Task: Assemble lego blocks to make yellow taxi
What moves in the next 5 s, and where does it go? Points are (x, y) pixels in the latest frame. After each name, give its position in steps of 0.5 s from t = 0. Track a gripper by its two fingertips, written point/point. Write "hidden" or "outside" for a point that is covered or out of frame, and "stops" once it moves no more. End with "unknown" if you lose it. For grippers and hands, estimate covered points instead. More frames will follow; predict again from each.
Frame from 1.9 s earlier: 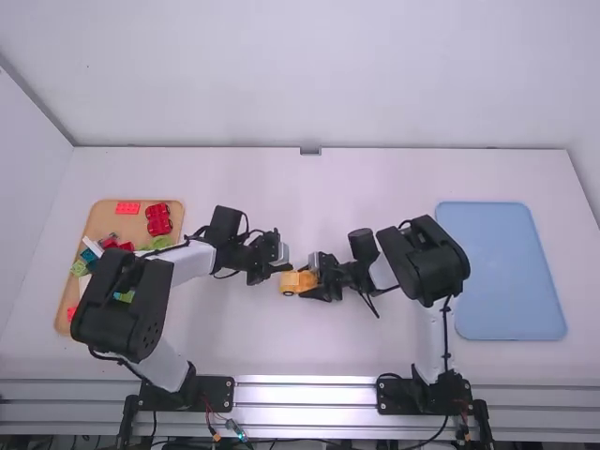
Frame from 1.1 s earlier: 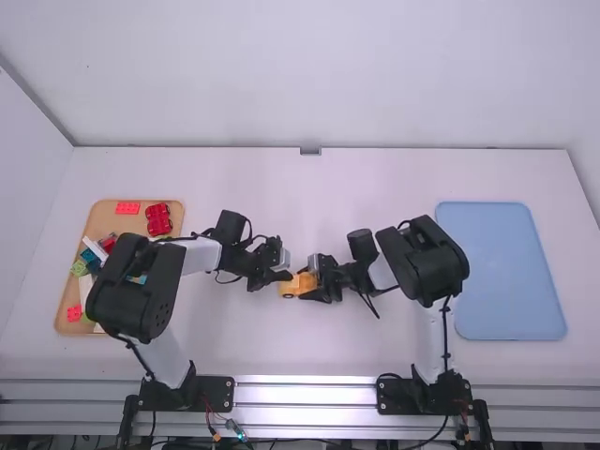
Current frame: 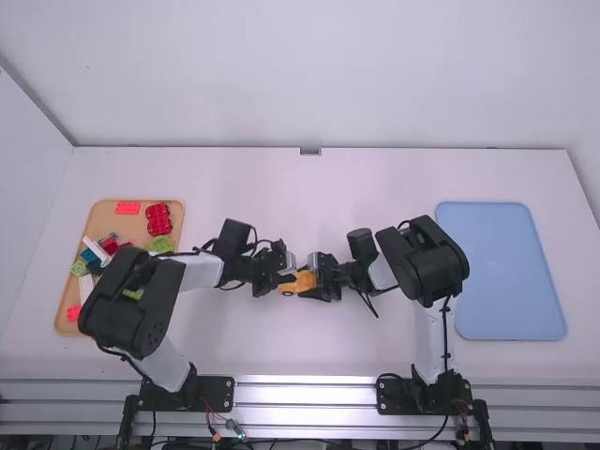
robot's left gripper: (294, 279)/(294, 279) (295, 274)/(295, 274) (276, 215)/(291, 247) (228, 207)/(261, 223) (215, 209)/(250, 217) (144, 254)/(175, 230) (94, 314)/(112, 275) (84, 331)/(93, 305) (98, 318)/(106, 301) (107, 317)/(115, 301) (110, 326)/(116, 313)
robot's right gripper: (299, 293)/(298, 273) (299, 289)/(298, 269) (298, 286)/(298, 267) (298, 287)/(300, 260) (311, 288)/(319, 256) (326, 264)/(339, 230) (325, 253)/(339, 218) (324, 247)/(338, 212) stops

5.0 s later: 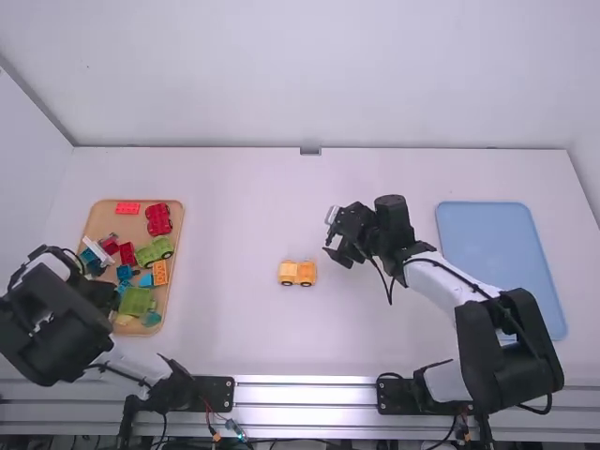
small yellow lego block: (124, 318) (128, 317) (130, 315) (139, 313) (142, 310) (146, 307) stops
green lego bucket with grey hinge: (137, 301) (144, 297) (147, 296) (158, 293) (161, 291) (164, 290) (167, 289) (169, 289) (172, 289) (189, 290) (192, 290)
robot's left gripper: (110, 326)/(116, 313) (120, 320)/(126, 308) (119, 320)/(131, 300) (135, 317)/(144, 302) (138, 316)/(146, 301) (138, 307)/(149, 290) (138, 309)/(149, 291) (138, 310)/(151, 291) (137, 316)/(156, 291) (134, 318)/(154, 286) (131, 292)/(153, 262)
robot's right gripper: (323, 247)/(338, 212) (322, 247)/(337, 213) (319, 249)/(334, 214) (319, 249)/(334, 214) (318, 250)/(333, 215) (314, 253)/(328, 217) (314, 253)/(328, 217) (314, 253)/(328, 217) (313, 253)/(327, 217) (308, 246)/(322, 209) (313, 223)/(332, 188)

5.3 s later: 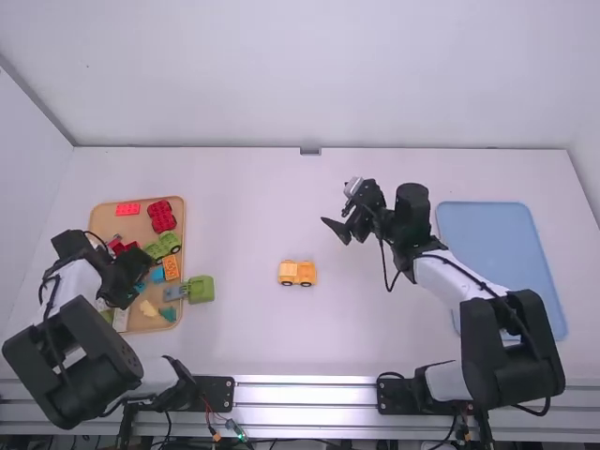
small yellow lego block: (148, 308) (148, 308) (148, 309) (149, 309) (152, 311) (153, 312) (152, 312) (151, 311) hidden (203, 189) (253, 204)
robot's left gripper: (138, 291)/(156, 261) (131, 306)/(154, 281) (125, 324)/(149, 299) (137, 323)/(157, 299) (144, 323)/(159, 304) (149, 321)/(159, 309) (151, 319)/(157, 312) (152, 318)/(156, 313) (138, 299)/(142, 294) (154, 215)/(160, 213) (247, 204)/(252, 209)
robot's right gripper: (322, 218)/(344, 185) (325, 217)/(346, 184) (319, 208)/(340, 171) (315, 207)/(336, 170) (315, 204)/(337, 166) (316, 203)/(338, 166) (316, 203)/(339, 166) (317, 202)/(339, 165) (319, 200)/(343, 164) (317, 192)/(343, 169) (307, 214)/(324, 195)

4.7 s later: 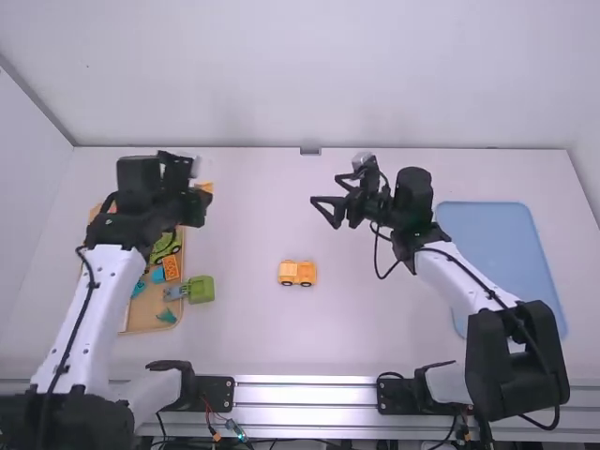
small yellow lego block: (203, 189) (270, 209) hidden hidden hidden hidden hidden (325, 218) (318, 224) (308, 231) (304, 233)
robot's left gripper: (202, 195)/(208, 196) (274, 209)/(278, 215) (299, 211)/(301, 217) (304, 216)/(307, 222) (307, 218)/(309, 224) (309, 219)/(311, 225) (303, 204)/(322, 240) (294, 200)/(313, 235) (291, 209)/(300, 245) (295, 219)/(300, 251) (301, 226)/(304, 250)
robot's right gripper: (311, 200)/(333, 179) (308, 219)/(326, 206) (315, 217)/(331, 209) (314, 219)/(327, 213) (308, 222)/(319, 217) (305, 223)/(313, 220) (307, 224)/(312, 222) (322, 220)/(326, 214) (313, 230)/(314, 220) (302, 238)/(301, 227) (301, 239)/(301, 227)

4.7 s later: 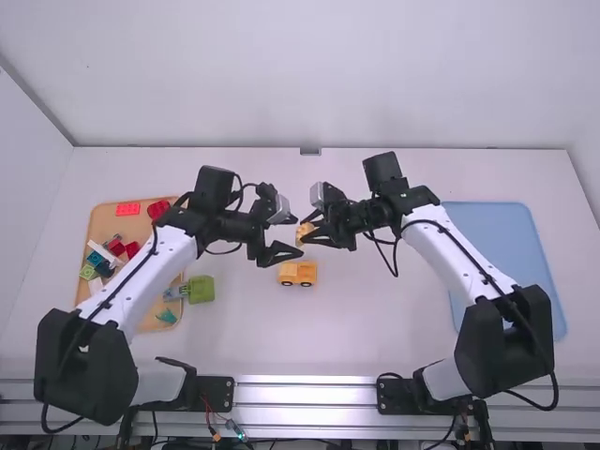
small yellow lego block: (305, 233) (304, 232) (304, 232) (318, 241) (332, 252) (345, 265) (348, 277) (344, 276) stops
robot's left gripper: (297, 221)/(302, 252) (301, 229)/(304, 247) (301, 233)/(303, 242) (304, 231)/(306, 240) (319, 239)/(321, 246) (342, 265)/(344, 273) (341, 269)/(342, 277) (338, 255)/(342, 290) (322, 221)/(335, 257) (237, 199)/(269, 225) (234, 207)/(265, 231)
robot's right gripper: (301, 238)/(301, 226) (301, 239)/(301, 227) (301, 239)/(301, 227) (311, 241)/(315, 204) (368, 218)/(403, 195) (393, 242)/(437, 231) (395, 242)/(439, 232) (389, 239)/(431, 228) (383, 240)/(424, 225) (347, 267)/(363, 233) (344, 291)/(342, 256)

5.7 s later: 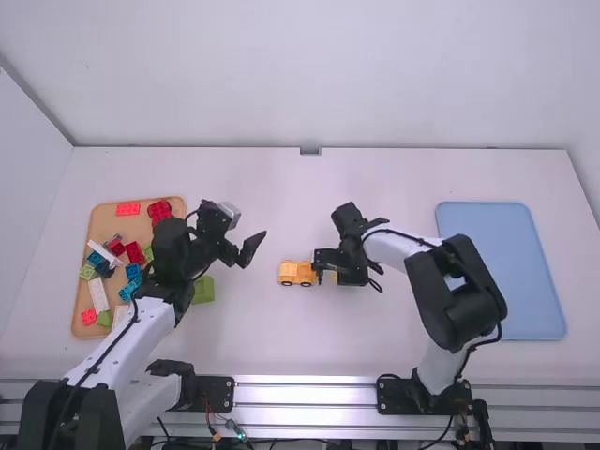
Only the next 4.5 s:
robot's right gripper: (344, 283)/(342, 265) (343, 282)/(342, 268) (342, 282)/(342, 268) (341, 280)/(342, 270) (340, 280)/(342, 270) (335, 273)/(343, 268) (346, 277)/(354, 284) (346, 269)/(346, 279) (342, 255)/(342, 284) (352, 244)/(363, 279)

